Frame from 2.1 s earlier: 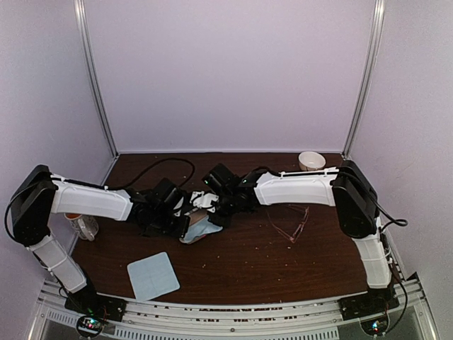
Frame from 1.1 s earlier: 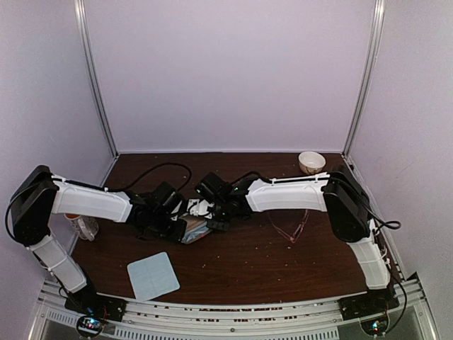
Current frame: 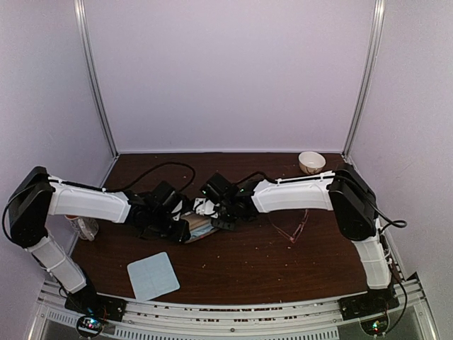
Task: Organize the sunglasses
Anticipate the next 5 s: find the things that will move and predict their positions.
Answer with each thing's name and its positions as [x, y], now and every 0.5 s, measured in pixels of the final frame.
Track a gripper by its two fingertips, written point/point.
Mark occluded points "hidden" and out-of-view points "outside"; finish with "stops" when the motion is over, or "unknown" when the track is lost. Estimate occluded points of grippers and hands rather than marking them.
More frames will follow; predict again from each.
clear pink sunglasses: [292, 222] [292, 222] [292, 222] [292, 222] [292, 222] [292, 222] [292, 222] [292, 222] [290, 220] [287, 213] [284, 204]
left gripper: [184, 242]/[190, 237] [185, 241]/[192, 234] [183, 236]/[192, 226] [173, 235]/[183, 224] [160, 243]/[169, 229] [160, 248]/[170, 236] [161, 251]/[171, 239] [161, 251]/[171, 239] [161, 251]/[171, 239] [161, 250]/[171, 238] [162, 248]/[172, 236]
right gripper: [215, 227]/[211, 223] [218, 222]/[214, 217] [232, 222]/[227, 215] [251, 218]/[244, 210] [276, 222]/[268, 213] [297, 209]/[287, 201] [301, 212]/[294, 205] [302, 212]/[297, 210] [303, 210]/[299, 209] [304, 204]/[300, 203] [303, 198]/[299, 196]

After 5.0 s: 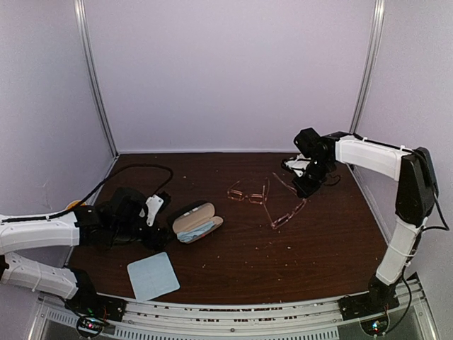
clear pink sunglasses: [285, 205] [274, 198] [262, 193] [248, 195] [242, 187] [239, 189] [239, 192] [237, 199] [236, 198] [238, 205] [236, 207]
left gripper: [161, 249]/[171, 237] [177, 239]/[183, 231] [194, 231]/[195, 226] [213, 229]/[214, 225] [221, 224]/[221, 220] [226, 221]/[227, 217] [233, 222]/[234, 217] [223, 218]/[224, 214] [214, 215]/[214, 210] [222, 223]/[222, 219] [209, 219]/[207, 207]
right gripper: [304, 198]/[300, 196] [293, 192]/[290, 189] [282, 187]/[279, 183] [266, 186]/[264, 182] [259, 177]/[258, 173] [255, 176]/[254, 172] [253, 176]/[251, 172] [251, 181]/[250, 178] [249, 179]/[249, 176] [248, 180]/[248, 176] [250, 183]/[249, 180]

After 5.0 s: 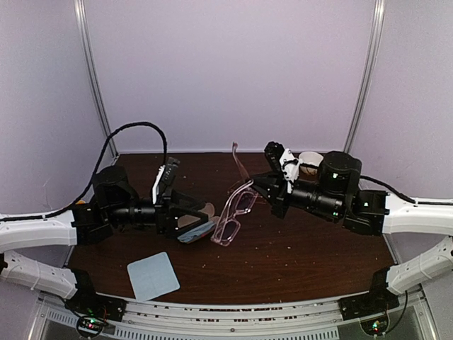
clear pink sunglasses: [236, 208] [234, 228] [230, 236] [225, 232] [224, 231] [227, 234] [228, 232] [229, 227] [227, 226] [226, 225] [223, 226]
left gripper: [208, 219]/[206, 206] [209, 214]/[209, 208] [222, 212]/[222, 208] [227, 212]/[227, 207] [229, 209]/[229, 205] [230, 211]/[230, 208] [230, 210]/[230, 207] [230, 206]/[230, 203] [229, 203]/[229, 199] [227, 200]/[227, 196] [225, 202]/[225, 199]
right gripper: [250, 183]/[249, 180] [244, 200]/[244, 196] [236, 206]/[235, 202] [232, 201]/[232, 197] [229, 199]/[230, 194] [239, 211]/[242, 195] [262, 221]/[269, 204] [258, 225]/[264, 212] [235, 228]/[238, 217] [214, 230]/[214, 222] [230, 228]/[231, 219]

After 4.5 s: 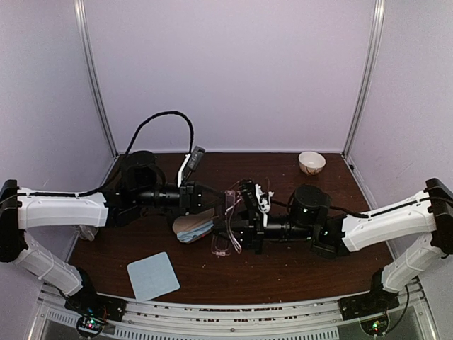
clear pink sunglasses: [226, 225] [223, 226] [220, 227] [218, 227] [219, 223] [217, 221] [210, 233] [205, 243] [204, 247] [204, 250] [204, 250]
left gripper: [227, 200]/[227, 196] [225, 202]/[225, 198] [223, 204]/[223, 201] [221, 204]/[221, 201] [222, 198]/[222, 194] [220, 195]/[220, 192] [215, 210]/[215, 207] [212, 223]/[212, 220] [212, 227]/[212, 223] stops
right gripper: [212, 230]/[213, 222] [228, 228]/[230, 219] [244, 226]/[247, 217] [251, 225]/[254, 216] [216, 230]/[217, 222] [206, 230]/[207, 222] [229, 229]/[230, 223] [239, 230]/[240, 226] [223, 236]/[225, 231] [217, 240]/[218, 235] [218, 240]/[220, 235]

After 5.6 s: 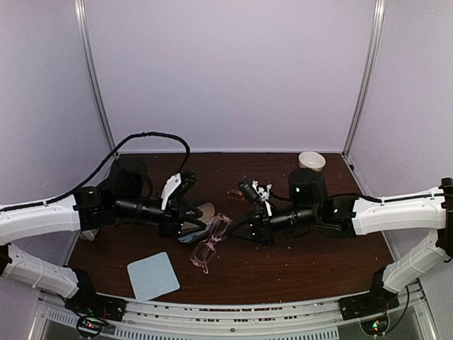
pink glasses case: [198, 223] [198, 223] [198, 223] [198, 223] [198, 223] [198, 223] [196, 223] [195, 223] [198, 226] [204, 229] [211, 228]
folded light blue cloth: [196, 232] [196, 232] [196, 232] [196, 232] [196, 232] [196, 232] [197, 232] [197, 232] [199, 234] [204, 237] [211, 235]
clear pink sunglasses: [210, 242] [208, 236] [191, 221] [185, 220] [185, 219] [192, 217] [196, 223] [198, 227] [200, 231] [205, 234] [211, 234]
left gripper: [206, 227]/[202, 212] [172, 220]/[178, 210] [160, 230]/[168, 216] [154, 238]/[164, 221] [154, 240]/[164, 223] [155, 240]/[166, 223] stops
right gripper: [226, 234]/[226, 230] [219, 227]/[220, 224] [201, 214]/[201, 211] [195, 212]/[196, 209] [195, 211]/[195, 207] [201, 208]/[202, 205] [203, 215]/[204, 212] [207, 219]/[207, 216] [212, 225]/[212, 221] [218, 228]/[218, 225] [225, 228]/[225, 223]

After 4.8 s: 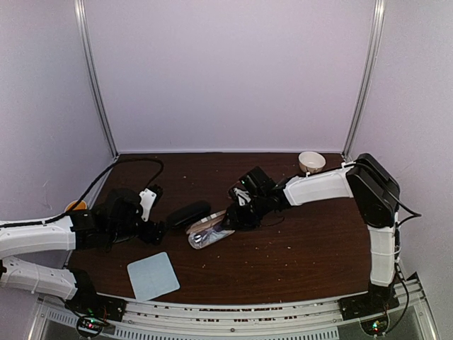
pink glasses case: [210, 229] [212, 225] [210, 221] [209, 219] [208, 219] stops
folded light blue cloth: [210, 237] [213, 233] [211, 229] [210, 226] [210, 225] [209, 226] stops
clear pink sunglasses: [210, 234] [213, 232] [211, 227] [210, 225] [210, 225] [209, 225] stops
left gripper: [156, 243]/[166, 225] [156, 243]/[166, 225] [161, 238]/[171, 222] [167, 233]/[177, 219] [179, 225]/[187, 213] [191, 215]/[198, 208] [198, 212]/[204, 206] [197, 215]/[203, 210] stops
right gripper: [222, 227]/[222, 223] [231, 229]/[231, 223] [232, 223]/[231, 216] [231, 216]/[229, 210] [228, 218]/[226, 211] [226, 221]/[222, 215] [223, 225]/[220, 219] [222, 229]/[219, 223] stops

